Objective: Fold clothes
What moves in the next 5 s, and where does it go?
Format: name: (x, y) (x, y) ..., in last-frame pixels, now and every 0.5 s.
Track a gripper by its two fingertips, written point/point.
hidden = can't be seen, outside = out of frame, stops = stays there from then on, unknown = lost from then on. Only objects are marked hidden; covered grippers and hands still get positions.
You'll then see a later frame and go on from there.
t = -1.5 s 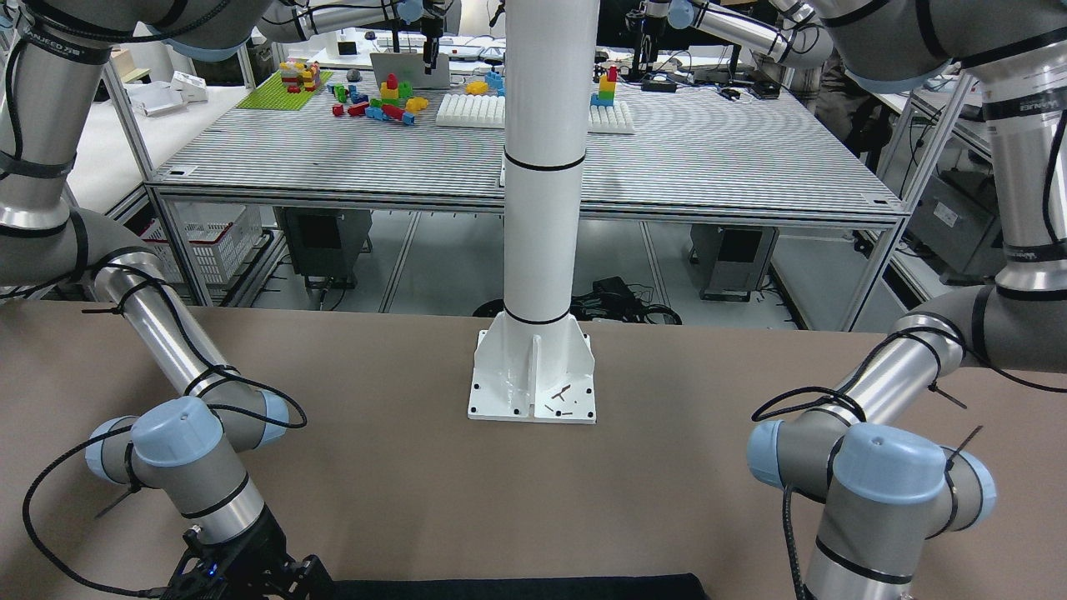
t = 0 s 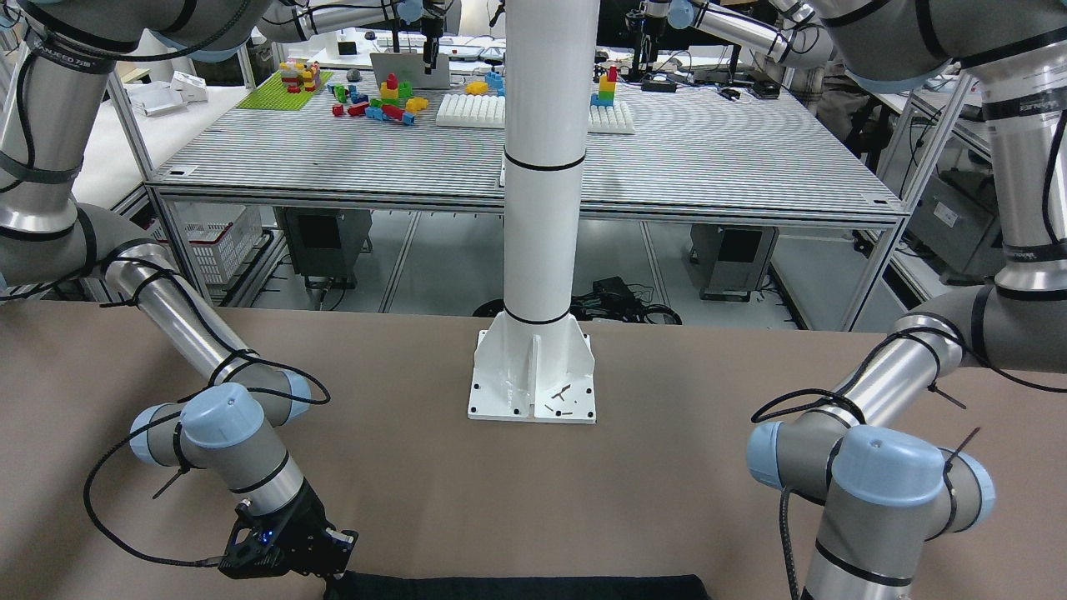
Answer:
black cloth: (514, 590) (493, 576) (491, 560) (489, 545) stops
left gripper: (335, 585)/(342, 582) (366, 526)/(373, 522) (376, 513)/(403, 505) (387, 501)/(433, 487) (375, 516)/(428, 501) (353, 544)/(408, 528) (332, 573)/(388, 556) (321, 582)/(378, 567) (312, 588)/(370, 575) (304, 591)/(362, 579) (303, 591)/(362, 579)
right gripper: outside outside outside outside outside outside (689, 598)/(740, 598) (691, 598)/(741, 598) (693, 598)/(742, 598) (688, 598)/(719, 598) outside

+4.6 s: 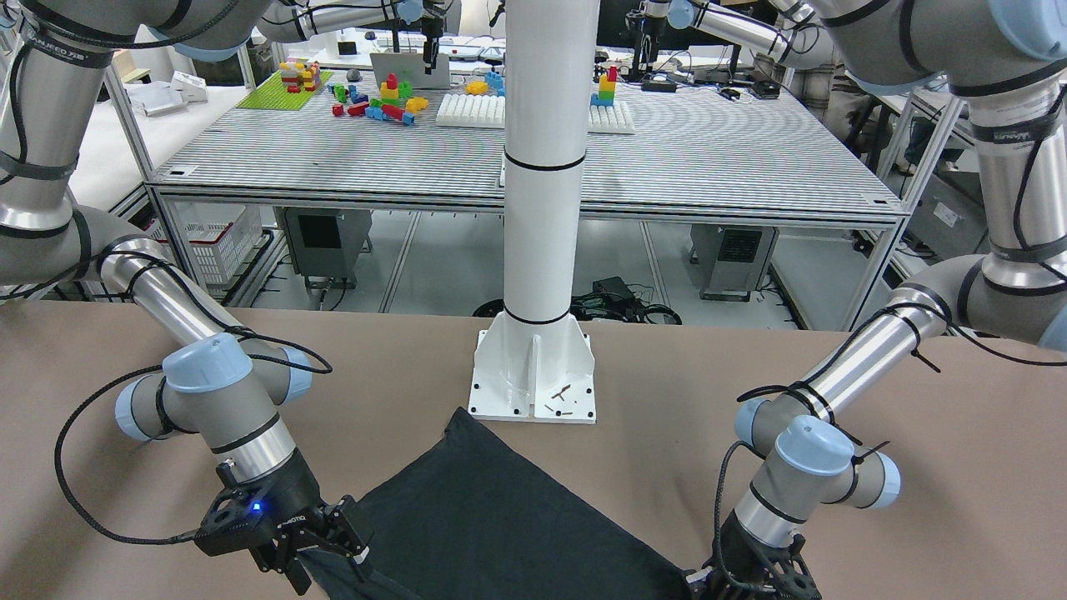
left gripper: (302, 592)/(360, 580) (303, 591)/(362, 579) (304, 590)/(364, 578) (305, 588)/(367, 577) (335, 596)/(392, 592) outside outside outside outside outside outside

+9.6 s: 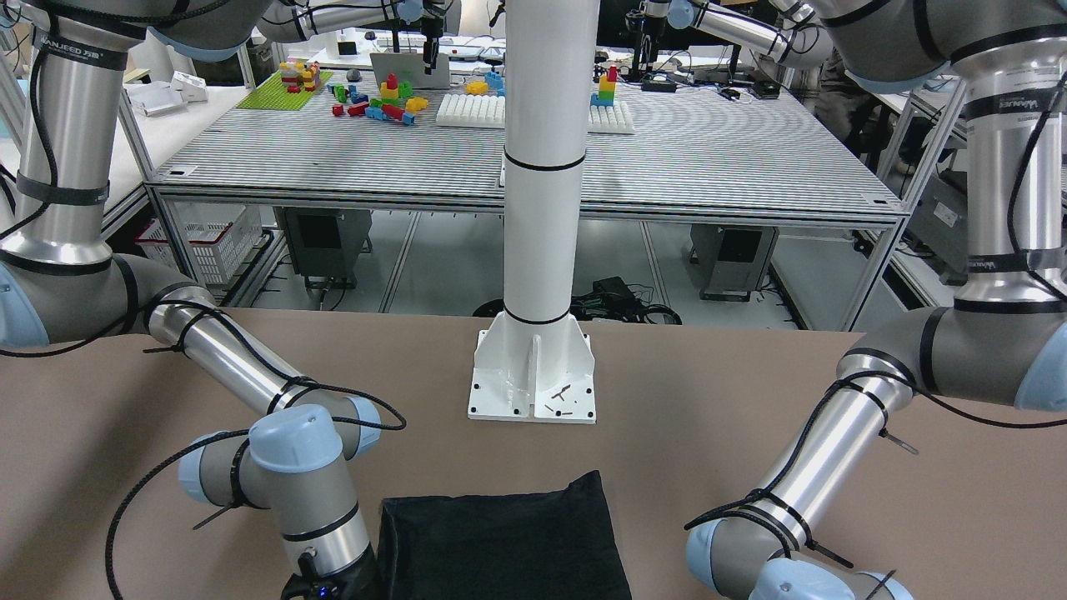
left gripper: outside outside (407, 598)/(463, 597) (395, 595)/(450, 589) (382, 591)/(438, 580) (386, 571)/(439, 561) (395, 545)/(444, 537) (404, 523)/(449, 517) stops

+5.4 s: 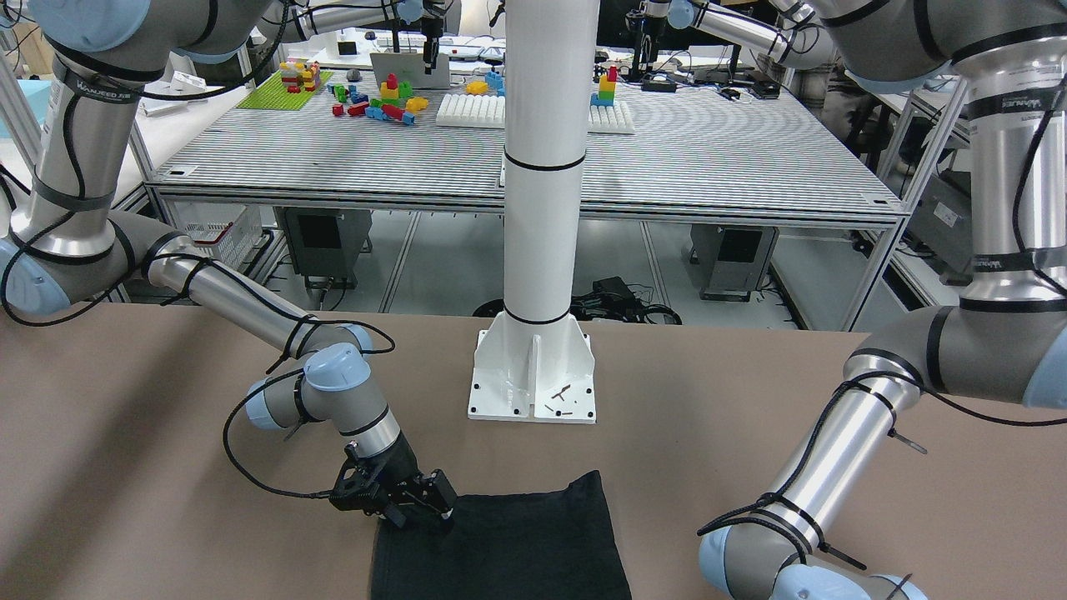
black cloth: (504, 548) (515, 548) (526, 548) (538, 548) (539, 548) (539, 548) (539, 548) (537, 549) (533, 550) (533, 550) (527, 537)
left gripper: (400, 527)/(448, 522) (421, 523)/(456, 519) (441, 519)/(463, 516) (462, 515)/(470, 514) (465, 518)/(471, 516) (466, 521)/(471, 518) (467, 524)/(472, 521) (466, 527)/(471, 523) (466, 530)/(471, 527) (468, 530)/(473, 527) (464, 500)/(469, 497)
right gripper: outside outside outside outside outside outside (607, 486)/(638, 498) (600, 484)/(634, 495) (588, 484)/(621, 492) (593, 488)/(609, 492) (594, 461)/(604, 464)

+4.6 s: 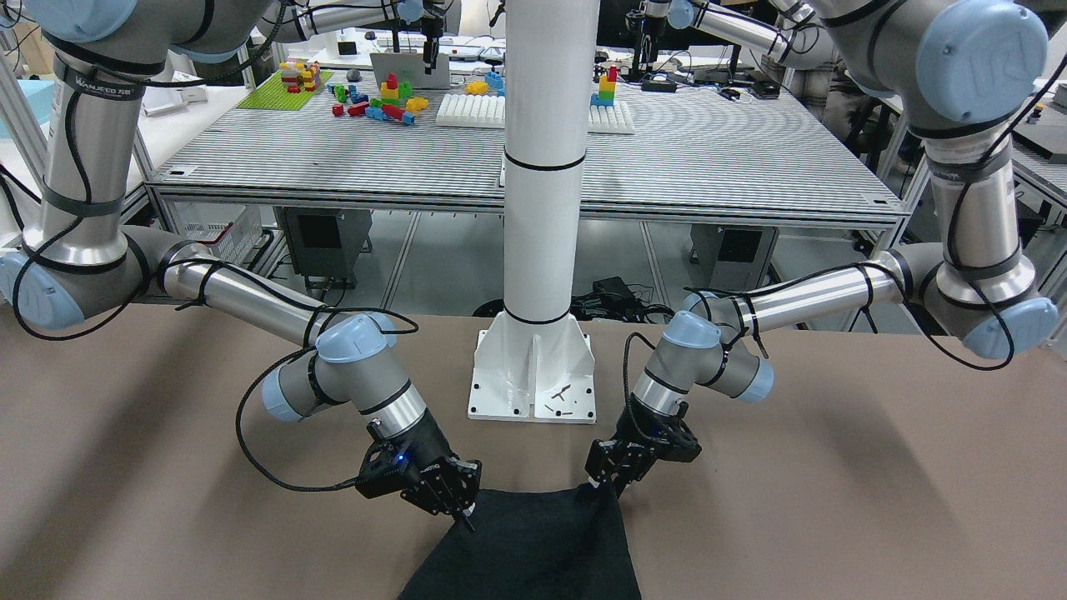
black cloth: (533, 550) (525, 534) (516, 521) (505, 515) (496, 512) (495, 530) (501, 566) (508, 578) (512, 588) (511, 592) (522, 595)
left gripper: (469, 530)/(473, 527) (462, 492)/(467, 488) (455, 461)/(460, 458) (445, 444)/(451, 441) (436, 441)/(443, 438) (434, 499)/(441, 496) (432, 585)/(438, 582) outside outside outside outside
right gripper: (594, 488)/(607, 492) (594, 453)/(603, 456) (591, 428)/(598, 431) (584, 422)/(591, 425) (582, 423)/(589, 426) (597, 460)/(604, 463) (603, 518)/(610, 521) (598, 563)/(608, 565) (590, 598)/(607, 598) (579, 598)/(609, 598) outside

